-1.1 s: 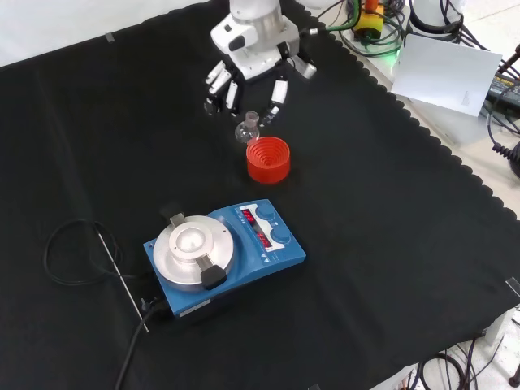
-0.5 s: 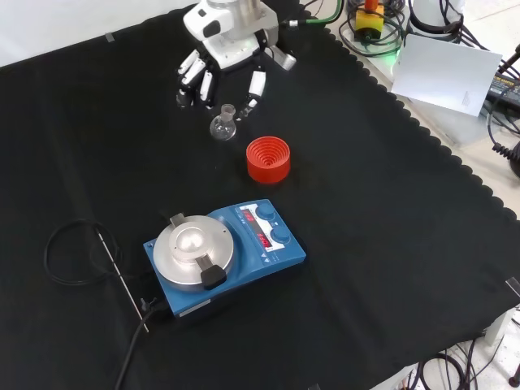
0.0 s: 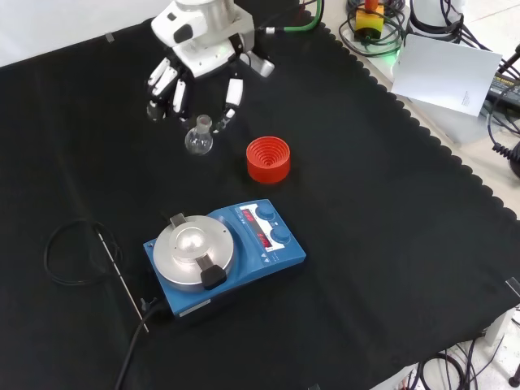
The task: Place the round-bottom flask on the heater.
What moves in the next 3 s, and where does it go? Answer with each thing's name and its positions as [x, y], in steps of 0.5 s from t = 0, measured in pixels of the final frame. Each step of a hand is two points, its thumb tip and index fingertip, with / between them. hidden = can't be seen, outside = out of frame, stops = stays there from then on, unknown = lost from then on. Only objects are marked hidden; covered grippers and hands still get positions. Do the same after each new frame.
clear glass round-bottom flask: [199, 137] [190, 167] [185, 193] [187, 213] [188, 225] [189, 233] [189, 236]
white and black robot hand: [214, 132]/[189, 127] [204, 161]/[179, 158] [199, 185]/[173, 184] [200, 205]/[174, 206] [202, 216]/[175, 218] [203, 221]/[175, 225] [201, 223]/[174, 227]

